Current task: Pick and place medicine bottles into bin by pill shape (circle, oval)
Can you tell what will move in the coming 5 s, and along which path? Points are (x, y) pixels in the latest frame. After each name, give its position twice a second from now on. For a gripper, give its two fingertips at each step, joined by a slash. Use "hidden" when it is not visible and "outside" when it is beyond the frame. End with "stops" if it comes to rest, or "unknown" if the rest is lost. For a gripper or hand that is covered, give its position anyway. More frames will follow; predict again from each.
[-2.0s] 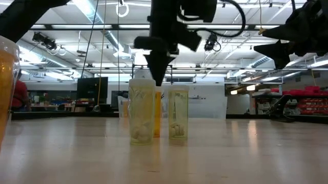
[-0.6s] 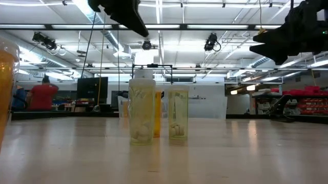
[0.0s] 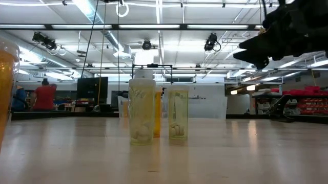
robot's left gripper: outside outside outside (102, 8)/(101, 7) (89, 11)/(88, 9) (83, 15)/(81, 12) (81, 34)/(79, 32) (72, 30)/(67, 27) (86, 43)/(85, 42) (87, 50)/(87, 50) (87, 51)/(86, 50)
robot's right gripper: (238, 48)/(232, 57) (207, 63)/(202, 68) (195, 62)/(187, 67) (183, 44)/(170, 53) (174, 51)/(161, 59) (170, 46)/(155, 55) (174, 48)/(157, 56) (186, 74)/(167, 78) (192, 85)/(172, 87) (188, 80)/(170, 84) (189, 83)/(172, 87)

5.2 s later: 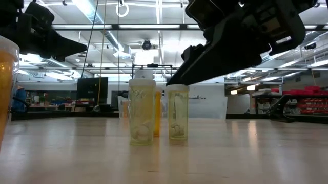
yellow pill bottle with white cap: (178, 112) (178, 112) (178, 112) (178, 112) (178, 112) (180, 108) (181, 68) (185, 57) (189, 53) (191, 59) (192, 71)
robot's right gripper: (188, 81)/(171, 87) (184, 115)/(168, 114) (185, 111)/(170, 110) (184, 106)/(170, 106) (182, 106)/(172, 106) (184, 104)/(176, 103) (184, 62)/(178, 64) (184, 42)/(180, 45) (189, 41)/(188, 43) (190, 55)/(190, 55) (193, 59)/(194, 59)

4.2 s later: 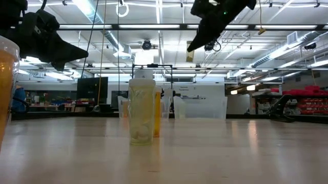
yellow pill bottle with white cap: (190, 52) (191, 64) (192, 76) (193, 91) (194, 105) (196, 109) stops
robot's right gripper: (189, 50)/(188, 51) (191, 56)/(192, 57) (193, 66)/(195, 66) (188, 90)/(190, 89) (192, 105)/(194, 105) (192, 106)/(194, 106) (192, 107)/(195, 106) (191, 106)/(194, 106) (191, 106)/(194, 106) (190, 106)/(194, 106) (188, 101)/(192, 100)

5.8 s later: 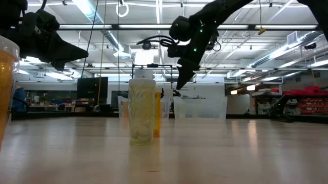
orange pill bottle with white cap: (154, 112) (154, 112) (154, 112) (154, 112) (154, 112) (154, 112) (154, 112) (154, 112) (154, 112) (156, 105) (160, 88)
robot's right gripper: (179, 88)/(180, 87) (168, 81)/(167, 80) (156, 52)/(147, 56) (170, 38)/(146, 45) (154, 60)/(131, 61) (156, 72)/(136, 76) (172, 87)/(147, 89) (168, 90)/(145, 90) (162, 89)/(147, 90) (156, 93)/(146, 92) (158, 78)/(152, 77)

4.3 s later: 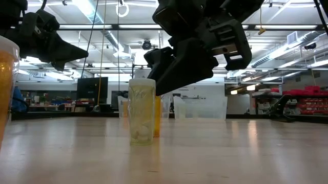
orange pill bottle with white cap: (154, 112) (159, 95) (163, 78) (168, 61) (178, 62) (187, 68) (196, 75) (202, 85) (206, 94) (208, 100) (209, 103)
robot's right gripper: (160, 90)/(148, 90) (157, 93)/(148, 91) (162, 64)/(157, 64) (169, 51)/(167, 52) (177, 53)/(177, 53) (185, 61)/(186, 61) (194, 68)/(196, 68) (198, 79)/(200, 80) (204, 89)/(207, 89) (205, 94)/(208, 94) (207, 98)/(210, 98)

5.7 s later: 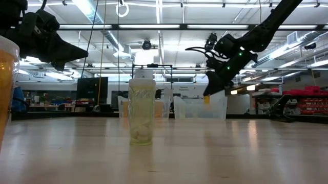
orange pill bottle with white cap: (207, 102) (204, 109) (204, 110) (208, 110) stops
robot's right gripper: (204, 95)/(207, 95) (201, 105)/(204, 104) (202, 104)/(205, 104) (205, 105)/(209, 104) (207, 105)/(210, 104) (206, 105)/(211, 103) (205, 104)/(210, 102) (205, 104)/(210, 102) (205, 104)/(210, 101) (202, 84)/(208, 82) (189, 64)/(191, 65)

